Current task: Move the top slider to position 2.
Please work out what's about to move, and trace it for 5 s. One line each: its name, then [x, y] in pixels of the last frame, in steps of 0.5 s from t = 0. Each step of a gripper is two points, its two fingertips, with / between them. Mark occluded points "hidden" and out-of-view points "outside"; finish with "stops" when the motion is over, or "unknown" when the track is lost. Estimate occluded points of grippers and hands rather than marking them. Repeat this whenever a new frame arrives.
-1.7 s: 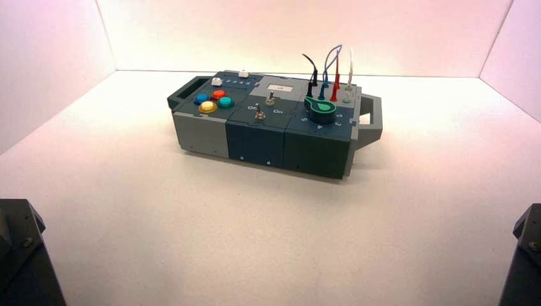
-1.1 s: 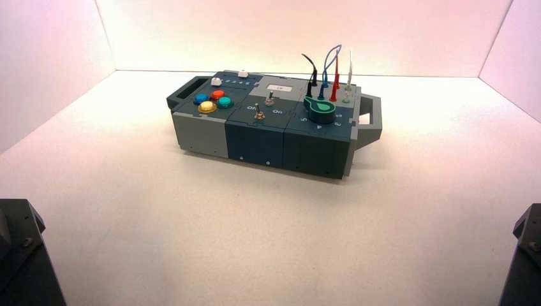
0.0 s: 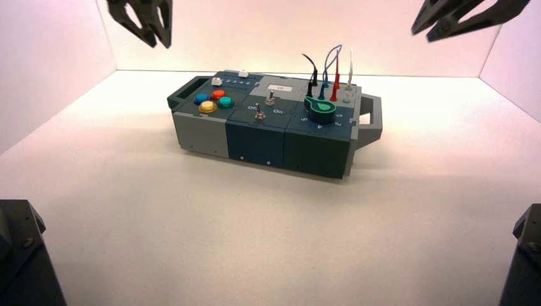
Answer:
control box with handles: [272, 121] [272, 121] [272, 121] [272, 121] [272, 121] [272, 121] [272, 121] [270, 126] [273, 131] stops
robot's left gripper: [132, 38]/[174, 40] [145, 57]/[181, 62] [156, 69]/[194, 75] [161, 73]/[198, 78] [164, 80]/[197, 85] [170, 83]/[195, 87] [173, 86]/[193, 89] [168, 91]/[189, 94] [165, 96]/[187, 99] [165, 100]/[187, 103] [165, 100]/[187, 104]
robot's right gripper: [412, 13]/[455, 38] [383, 59]/[437, 84] [371, 93]/[426, 114] [363, 101]/[415, 119] [358, 108]/[409, 124] [361, 114]/[398, 126] [363, 116]/[396, 126] [363, 120]/[396, 131] [389, 129]/[395, 131] [396, 133]/[397, 134] [395, 126]/[395, 126]

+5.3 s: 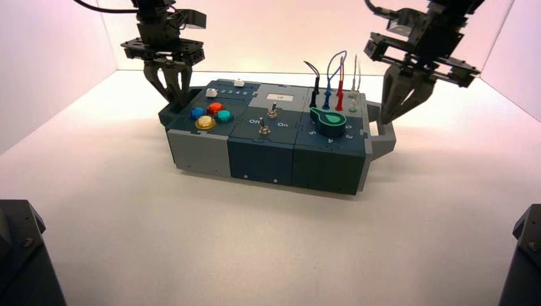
control box with handles: [275, 134] [276, 135] [283, 147] [283, 152] [283, 156] [299, 156] stops
white slider knob: [239, 83] [238, 85] [243, 91] [240, 95] [237, 99] [256, 94] stops
robot's left gripper: [165, 99]/[187, 104] [165, 101]/[186, 105] [168, 110]/[190, 115] [152, 125]/[178, 133] [155, 122]/[181, 130] [173, 110]/[198, 119] [177, 111]/[205, 122] [180, 93]/[213, 104] [188, 49]/[216, 56] [253, 47]/[258, 49] [264, 67]/[265, 68]
robot's right gripper: [385, 119]/[386, 120] [375, 137]/[375, 137] [388, 151]/[389, 151] [395, 149]/[395, 149] [392, 143]/[392, 144] [388, 137]/[389, 137] [384, 130]/[384, 130] [383, 126]/[384, 127] [368, 60]/[368, 61] [376, 22]/[377, 22] [397, 3]/[398, 3]

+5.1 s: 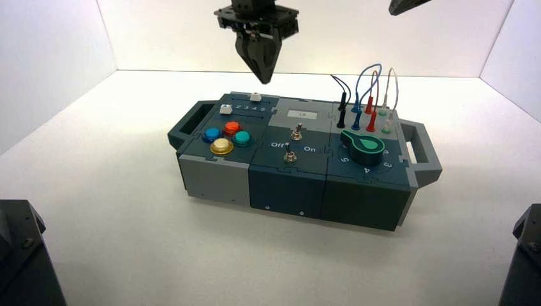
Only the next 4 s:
white slider knob: [255, 97] [255, 97] [255, 97] [254, 97] [251, 96] [248, 96] stops
robot's left gripper: [266, 75]/[267, 76] [268, 94]/[269, 95] [269, 95]/[270, 95] [264, 96]/[265, 96] [260, 95]/[260, 95] [256, 96]/[257, 96] [253, 95]/[254, 96] stops
robot's right gripper: [400, 2]/[401, 2] [401, 6]/[401, 6] [399, 12]/[400, 12] [398, 15]/[399, 15] [396, 18]/[397, 18] [395, 19]/[395, 20] [393, 24]/[394, 24] [392, 27]/[392, 27] [390, 30]/[391, 30]

